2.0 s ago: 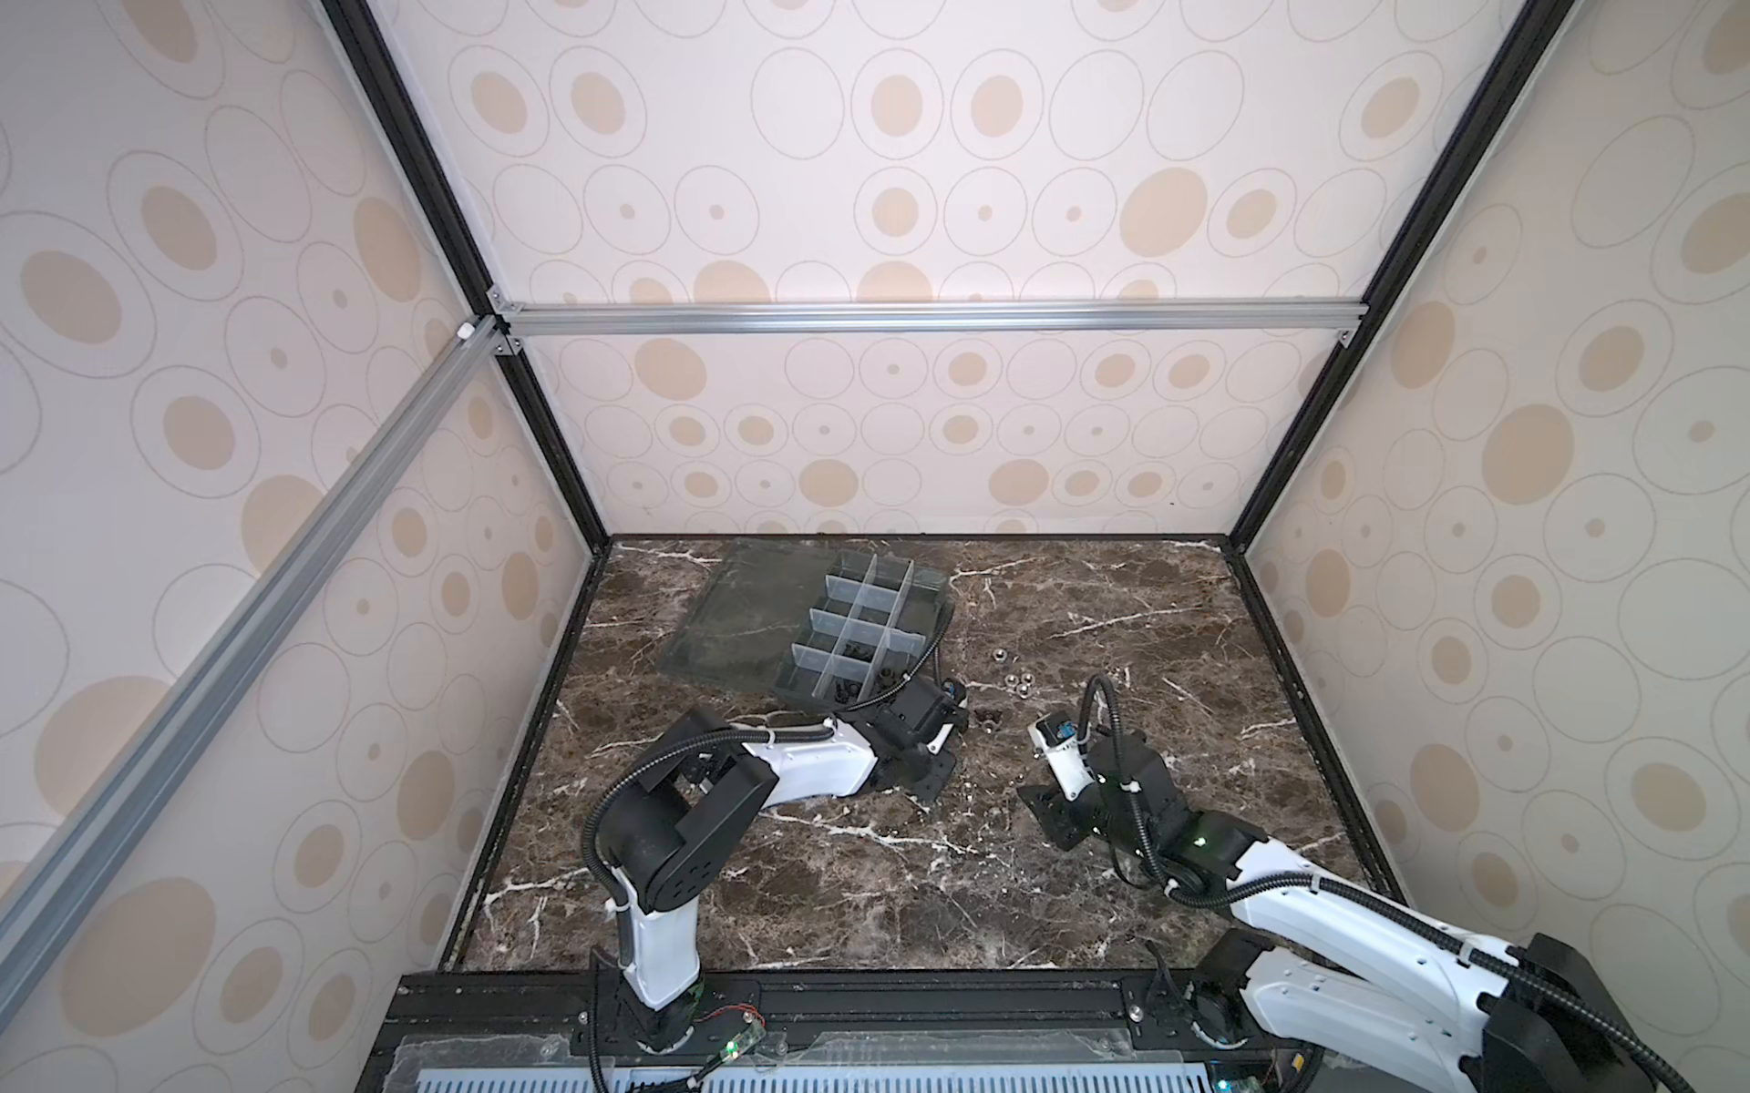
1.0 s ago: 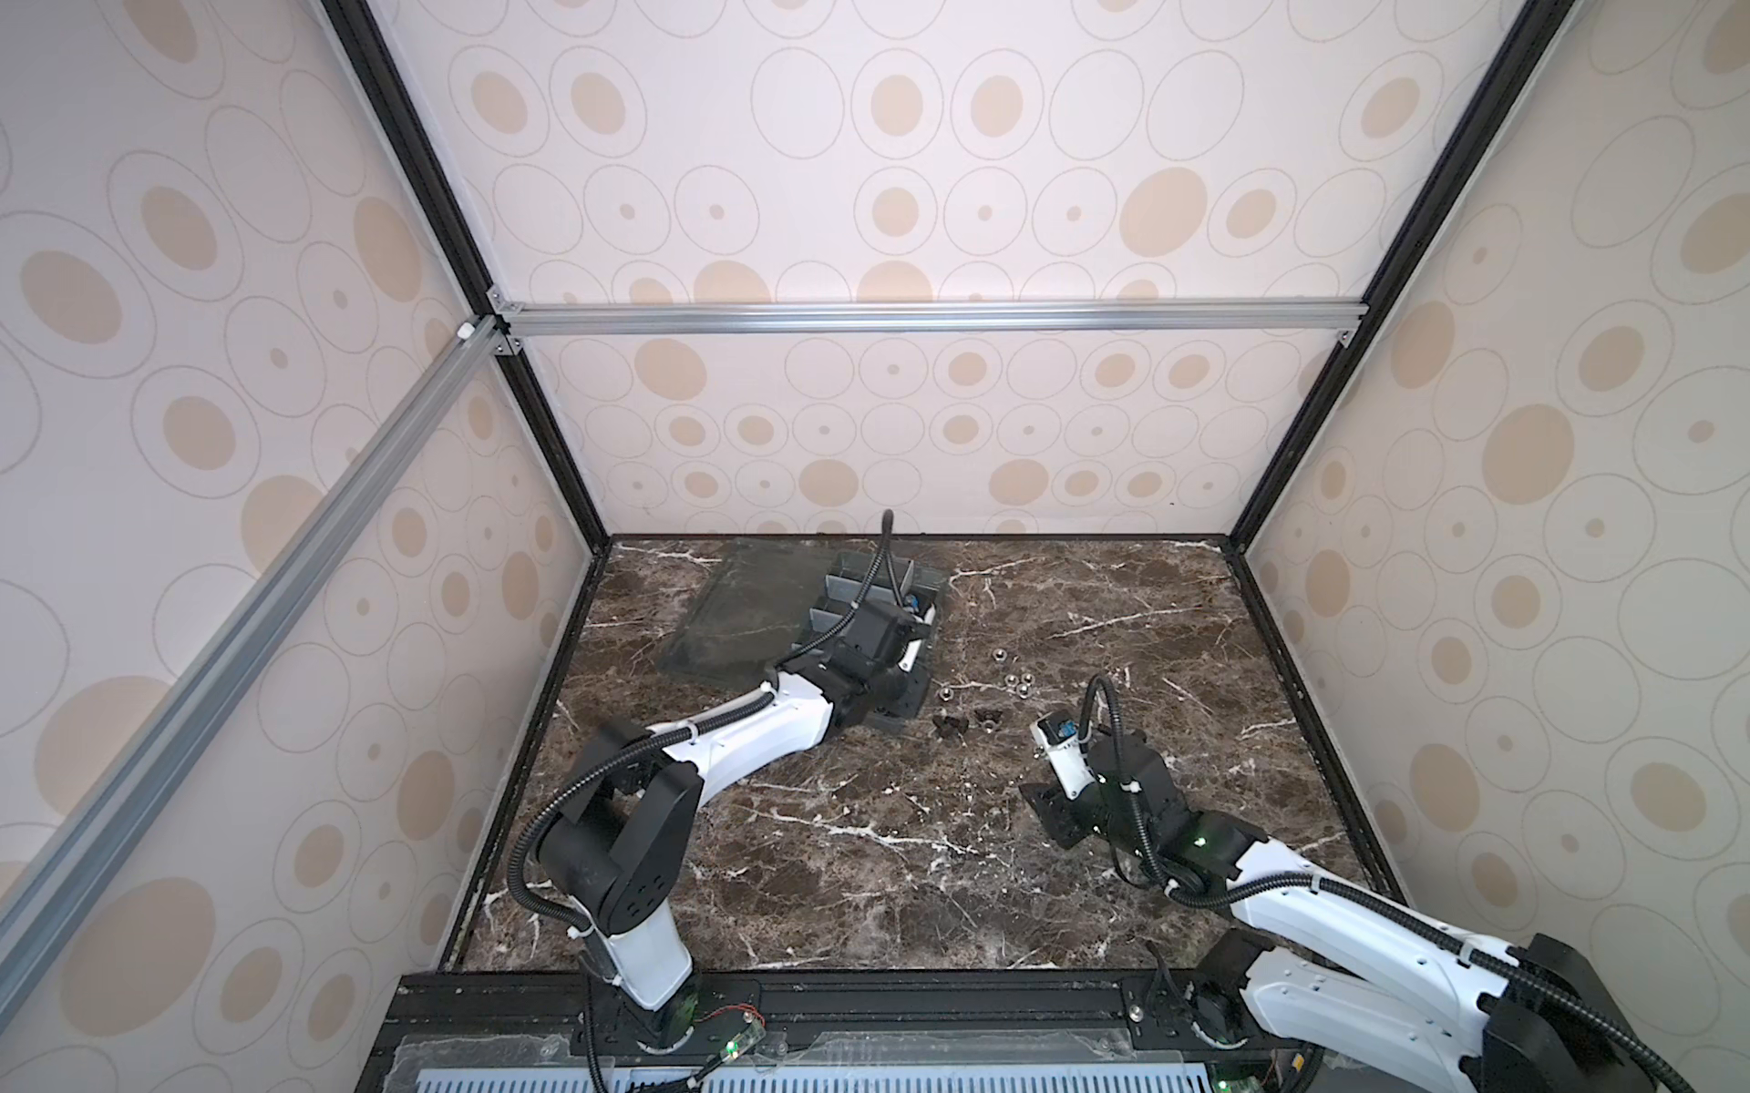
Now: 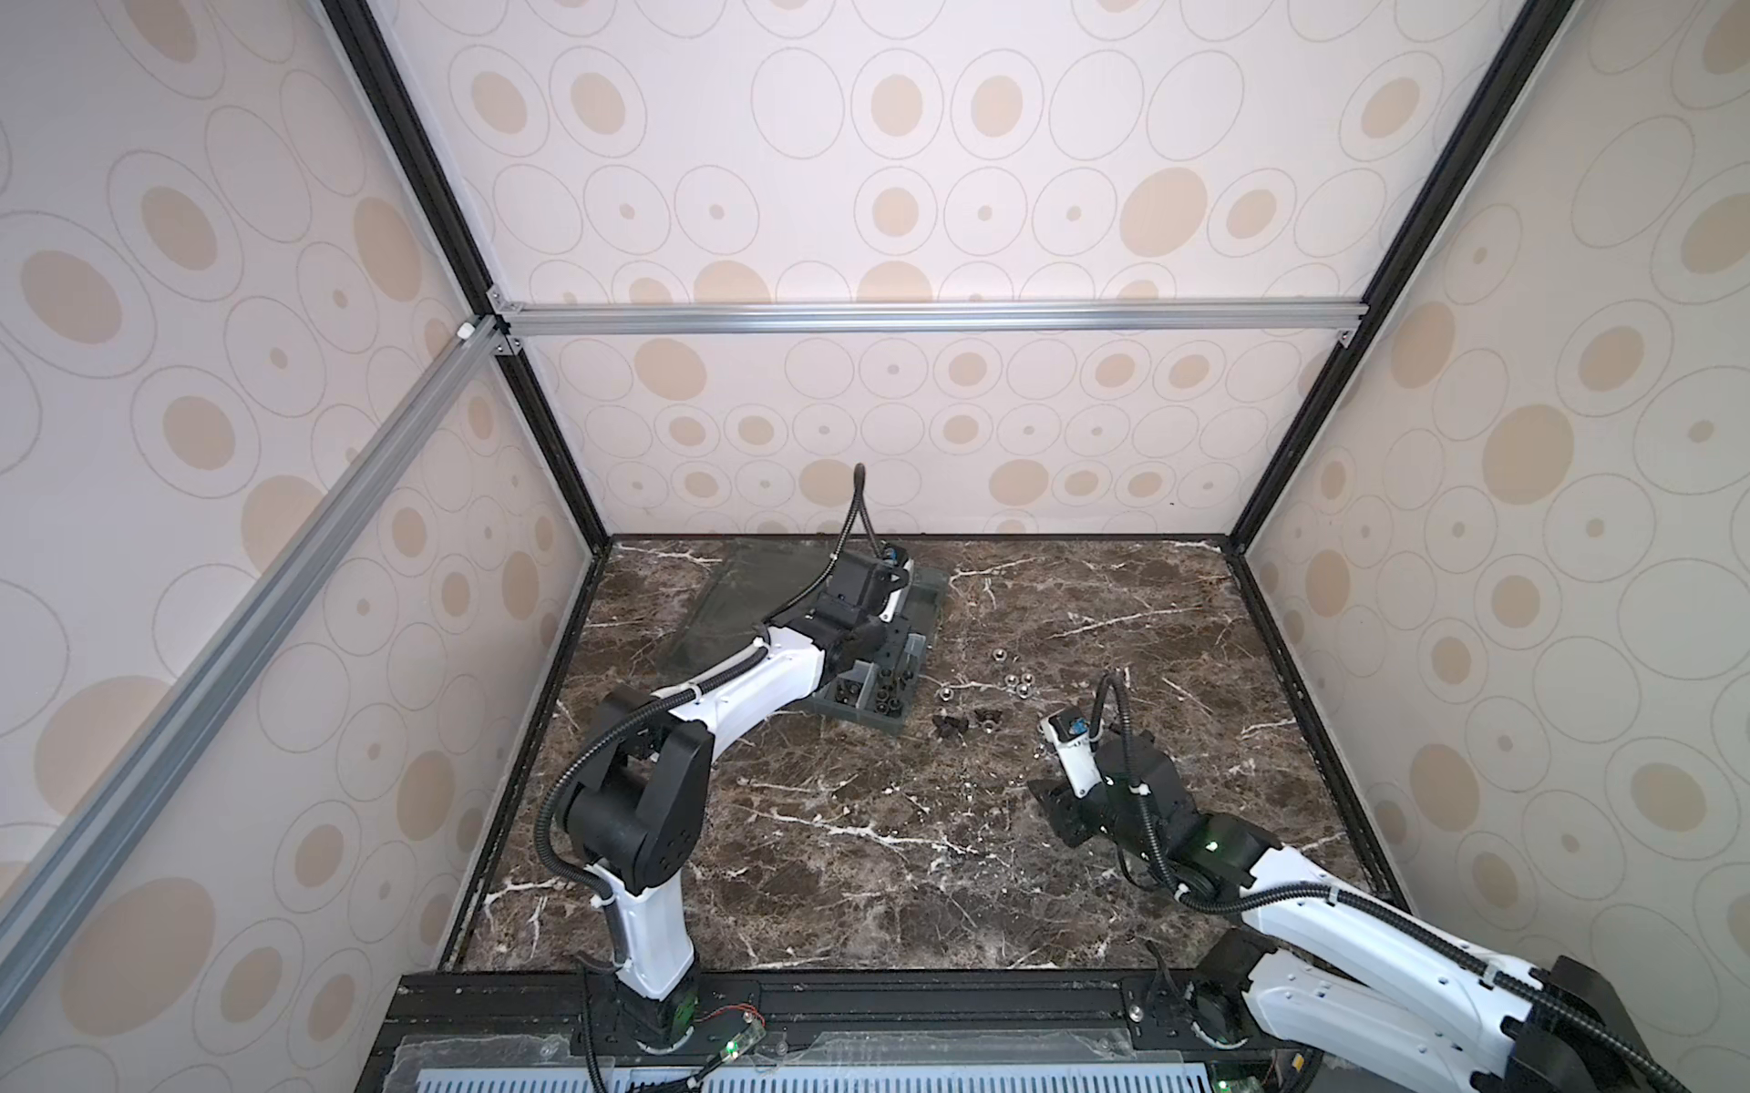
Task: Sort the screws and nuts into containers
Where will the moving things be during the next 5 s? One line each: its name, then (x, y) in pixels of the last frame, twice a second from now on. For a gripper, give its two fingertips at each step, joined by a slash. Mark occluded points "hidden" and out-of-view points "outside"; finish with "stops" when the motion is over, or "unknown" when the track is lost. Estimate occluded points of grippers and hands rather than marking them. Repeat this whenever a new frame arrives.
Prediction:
left gripper: (859, 656)/(872, 659) (919, 716)/(931, 721) (942, 738)/(953, 743) (940, 734)/(951, 738) (938, 730)/(949, 732) (925, 705)/(936, 707) (913, 680)/(924, 683) (951, 749)/(965, 757) (954, 751)/(968, 757) (954, 751)/(968, 757) (962, 723)/(976, 729)

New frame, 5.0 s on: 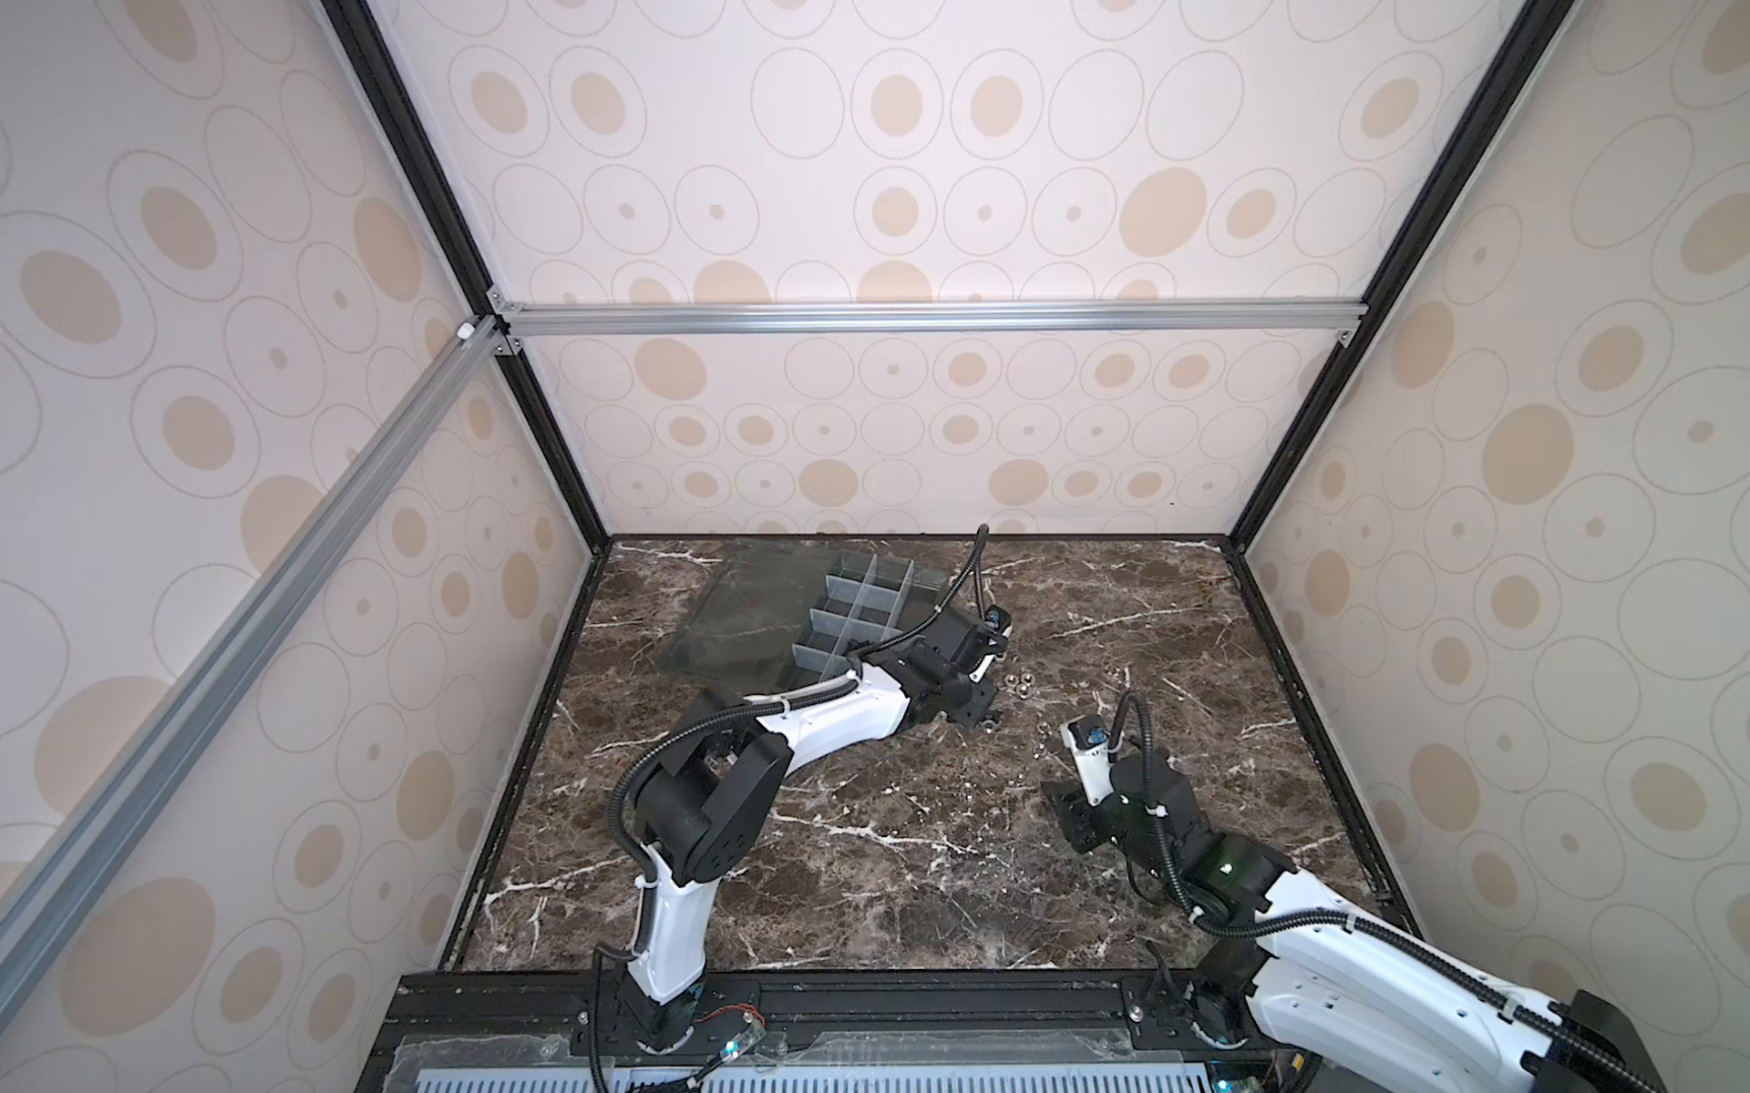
left gripper: (962, 721)/(976, 727) (948, 743)/(962, 749) (946, 748)/(957, 751) (946, 749)/(955, 751) (921, 715)/(930, 718) (871, 673)/(882, 676) (853, 654)/(865, 657) (870, 663)/(883, 666) (864, 673)/(878, 675) stops
right gripper: (1045, 790)/(1058, 784) (1042, 787)/(1056, 782) (1042, 787)/(1055, 781) (1042, 787)/(1055, 781) (1034, 768)/(1047, 762) (1014, 720)/(1026, 712) (998, 700)/(1010, 695) (986, 712)/(1002, 713) (974, 710)/(991, 711) (955, 691)/(974, 694) (957, 701)/(973, 703)

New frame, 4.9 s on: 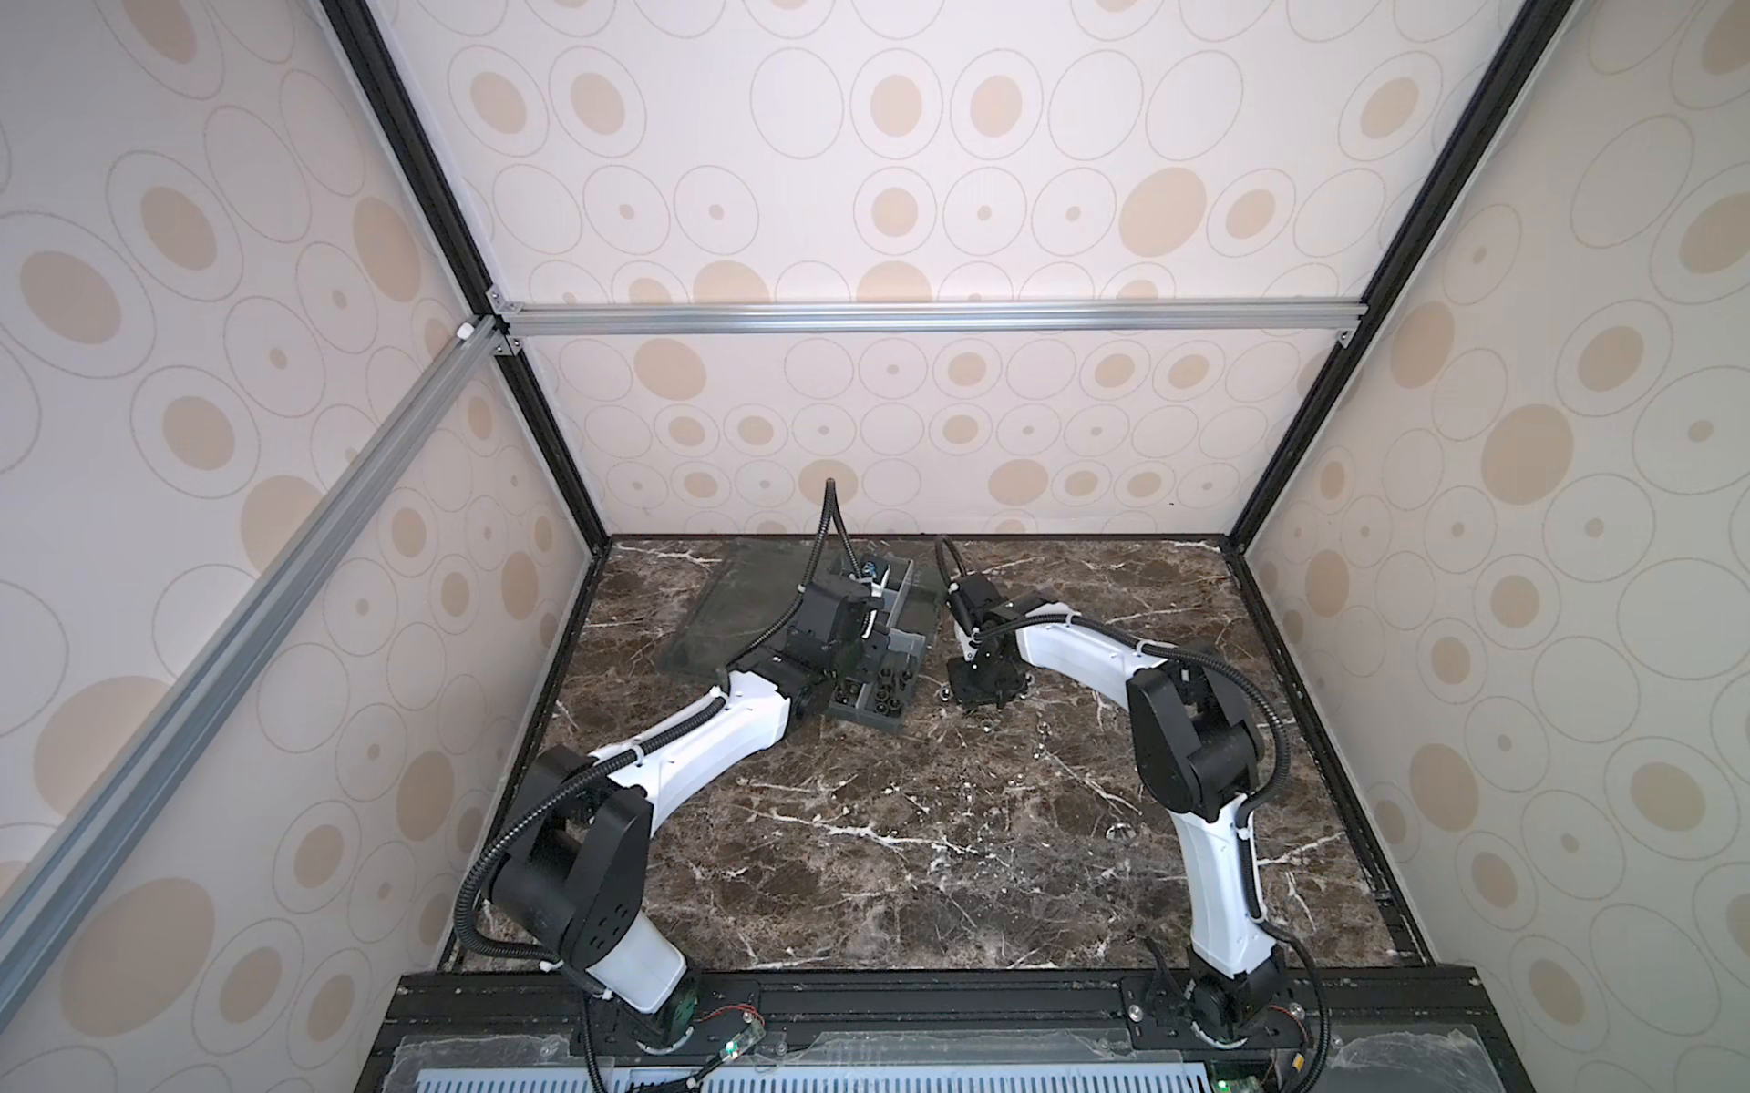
left gripper: (864, 675)/(878, 678) (856, 680)/(869, 683) (834, 675)/(848, 680) (797, 672)/(809, 681) (781, 668)/(793, 681) (855, 687)/(869, 692) (955, 738)/(969, 743) (968, 739)/(981, 744) (965, 752)/(976, 757) stops
right gripper: (957, 700)/(974, 702) (957, 705)/(972, 706) (953, 697)/(965, 699) (879, 675)/(890, 678) (856, 685)/(870, 688) (942, 682)/(955, 685) (1074, 746)/(1085, 751) (1098, 781)/(1109, 789) (1089, 777)/(1101, 785) stops

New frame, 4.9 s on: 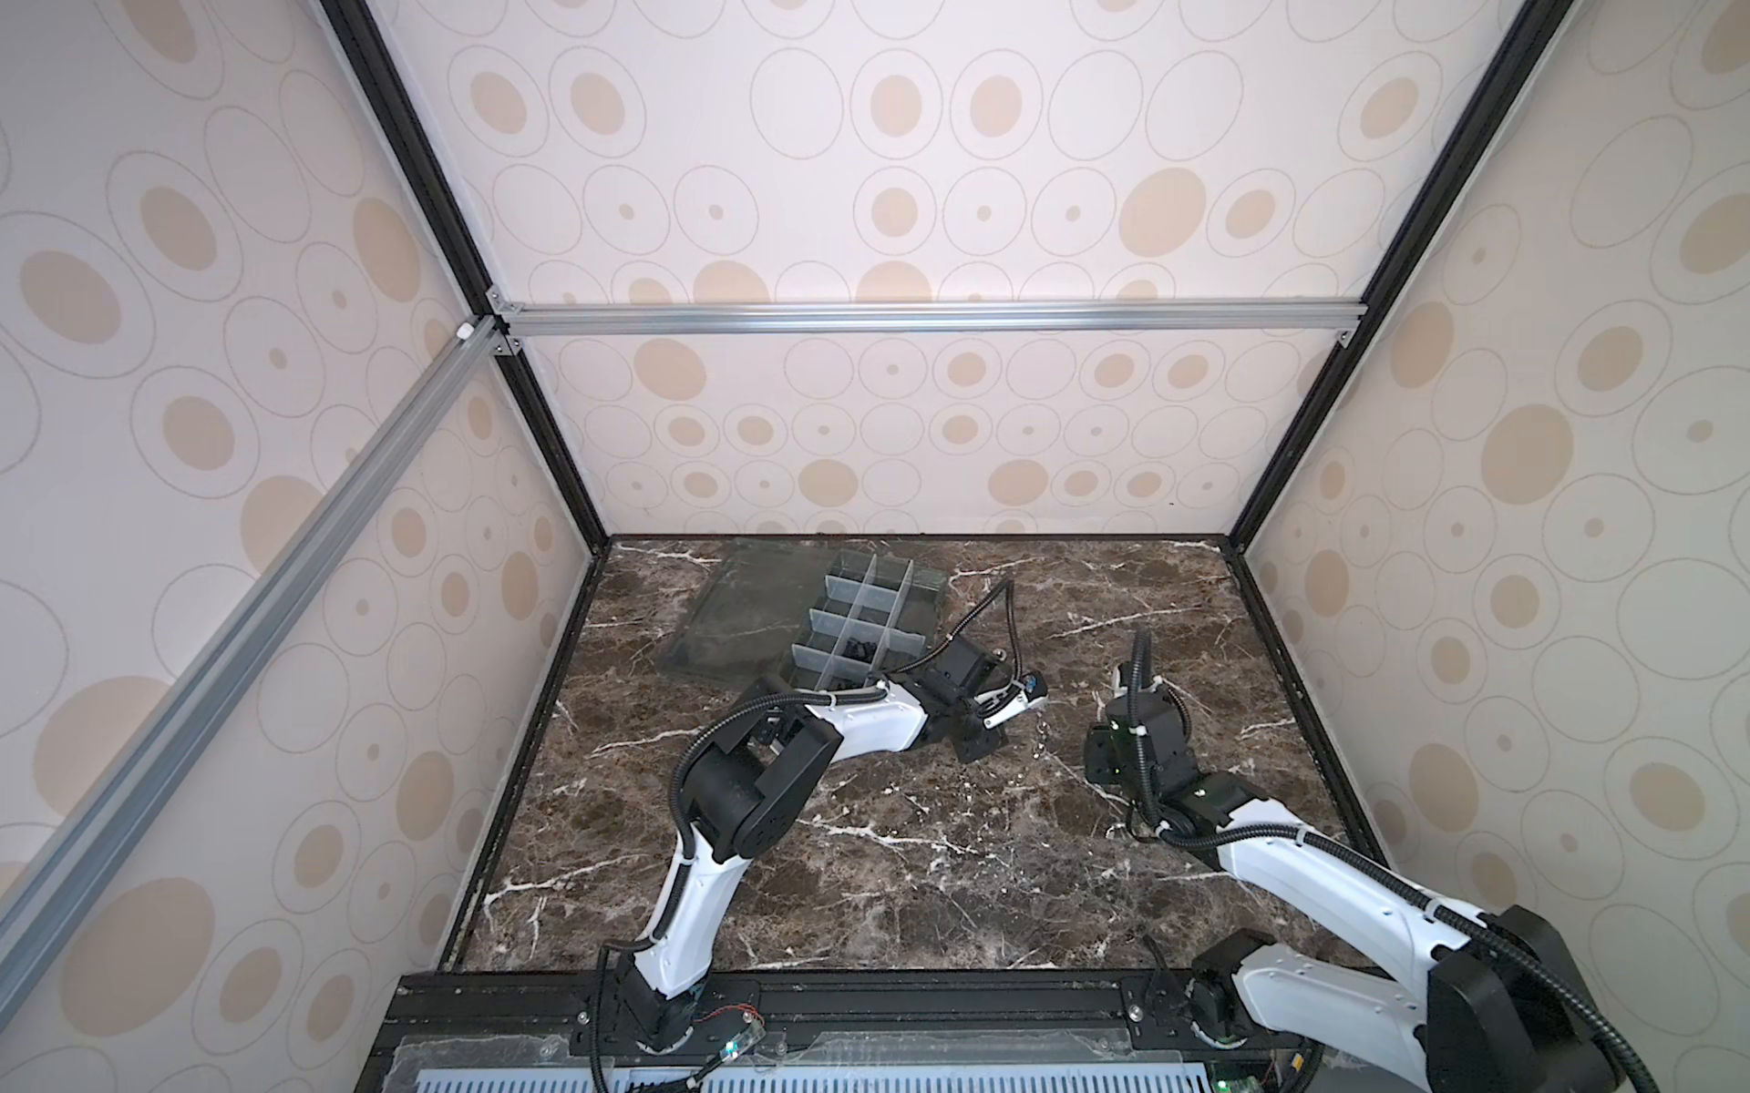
left gripper: (962, 754)/(974, 757) (959, 755)/(970, 758) (956, 756)/(967, 759) (955, 757)/(965, 760) (958, 752)/(966, 755) (914, 709)/(922, 712) (821, 673)/(829, 676) (783, 683)/(795, 686) (906, 665)/(920, 670) (970, 697)/(983, 702) (960, 719)/(974, 724)
right gripper: (1086, 771)/(1097, 779) (1083, 766)/(1094, 775) (1081, 762)/(1092, 770) (1079, 758)/(1090, 766) (1077, 753)/(1088, 762) (1072, 748)/(1084, 757) (1060, 741)/(1074, 752) (1054, 731)/(1067, 742) (1055, 709)/(1068, 718) (1049, 716)/(1063, 724) (1034, 724)/(1047, 730)

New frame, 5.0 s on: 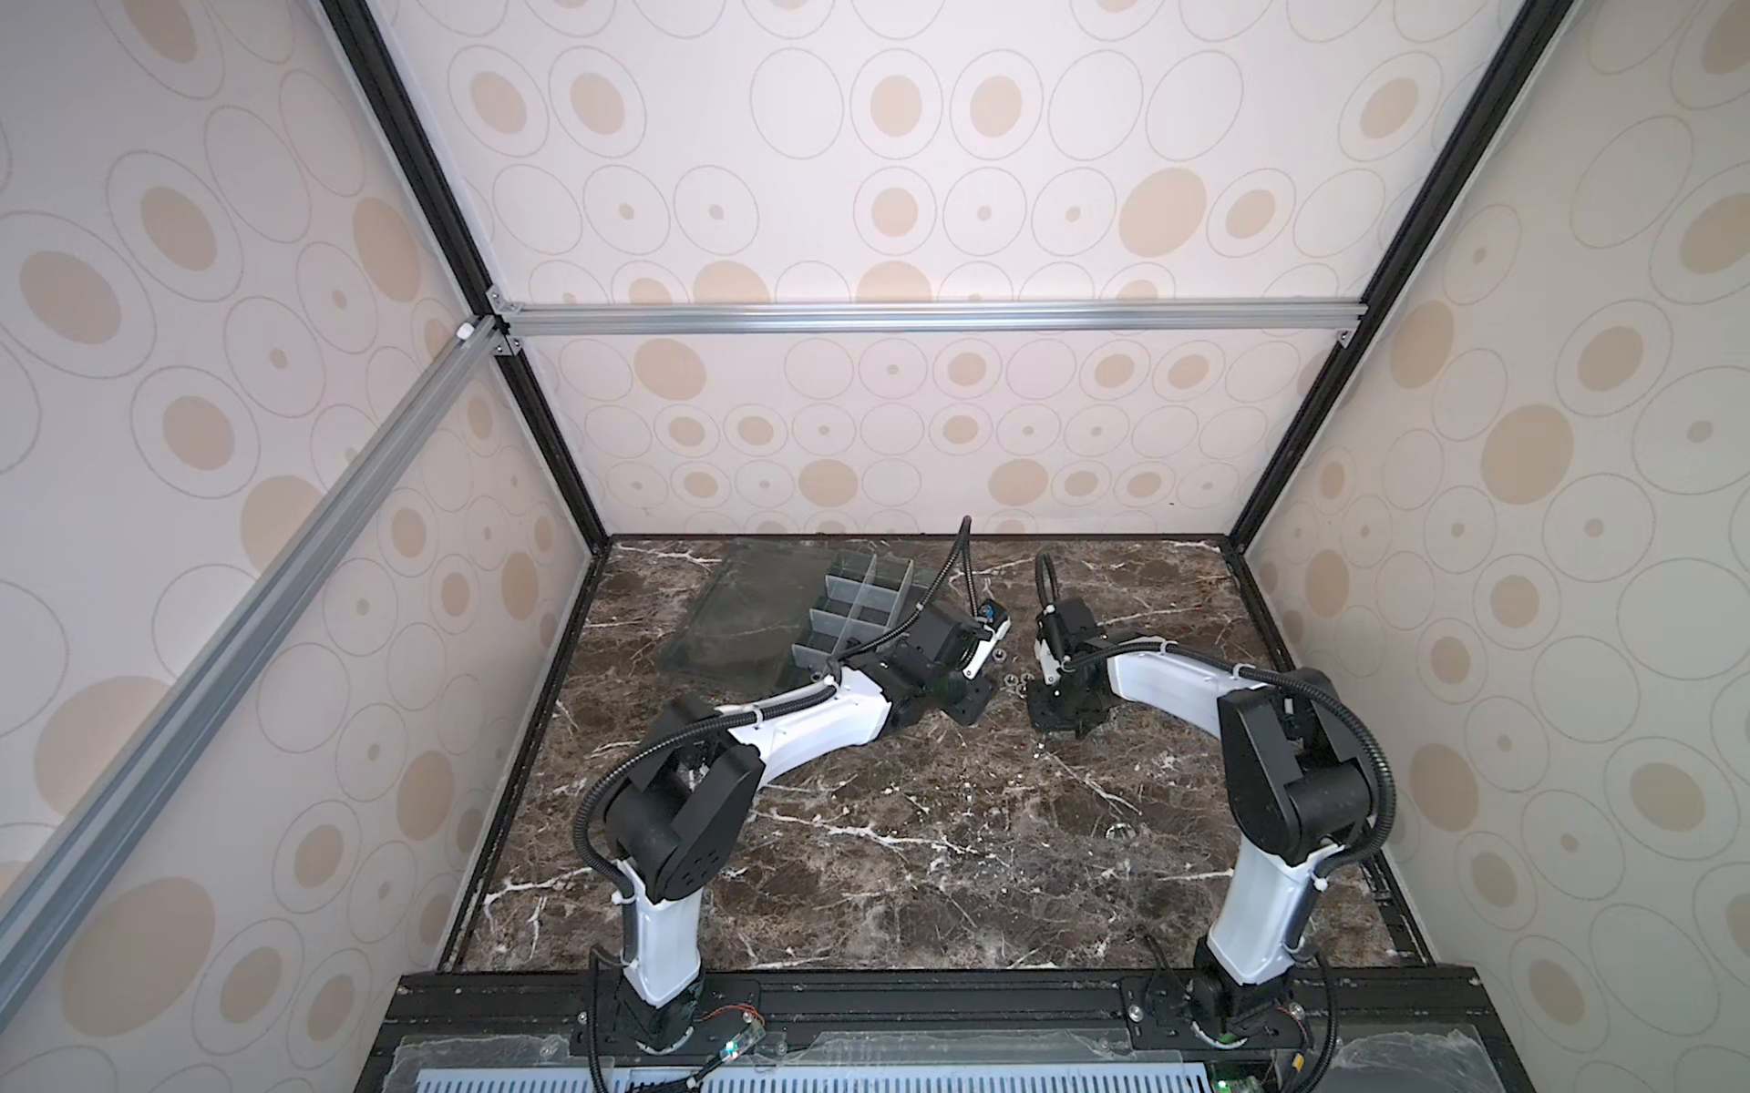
left gripper: (960, 719)/(974, 724) (955, 717)/(969, 723) (928, 710)/(942, 716) (824, 687)/(837, 697) (783, 697)/(793, 713) (807, 707)/(813, 726) (902, 706)/(898, 733) (970, 698)/(949, 736) (976, 694)/(949, 735) (972, 696)/(947, 737) (960, 710)/(946, 733)
right gripper: (1034, 724)/(1047, 730) (1031, 723)/(1043, 727) (1020, 713)/(1031, 716) (958, 678)/(969, 680) (821, 665)/(833, 668) (829, 667)/(843, 673) (1008, 721)/(1025, 732) (1114, 787)/(1133, 804) (1104, 802)/(1123, 824) stops

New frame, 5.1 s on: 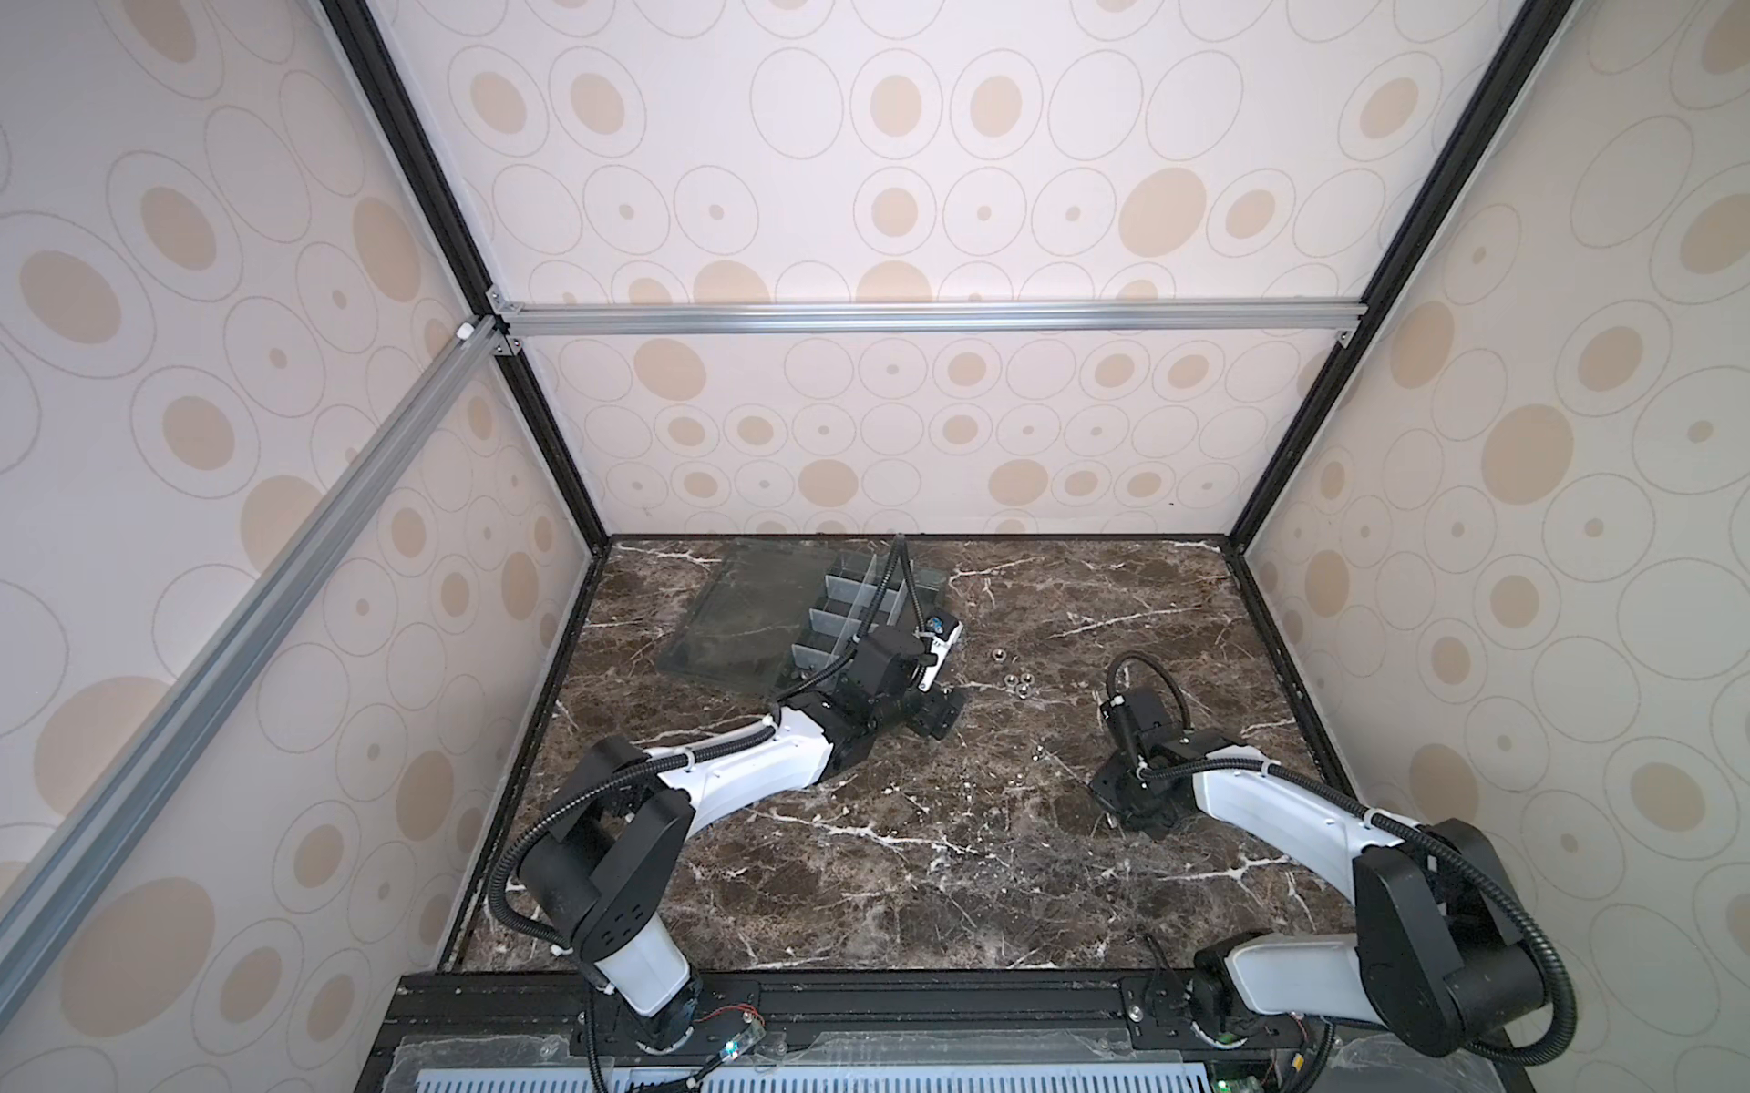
left gripper: (957, 713)/(946, 732) (906, 694)/(903, 709) (821, 665)/(824, 684) (777, 673)/(781, 695) (772, 685)/(775, 709) (815, 673)/(818, 696) (911, 674)/(905, 707) (968, 675)/(957, 713) (968, 675)/(957, 713) (961, 677)/(950, 716) (943, 682)/(932, 718)
right gripper: (1099, 803)/(1110, 817) (1082, 766)/(1093, 778) (943, 706)/(953, 713) (826, 668)/(837, 673) (802, 672)/(817, 678) (875, 682)/(892, 687) (971, 715)/(989, 722) (1022, 731)/(1041, 739) (1017, 727)/(1034, 735) (1020, 736)/(1031, 742) (1003, 716)/(1014, 722)

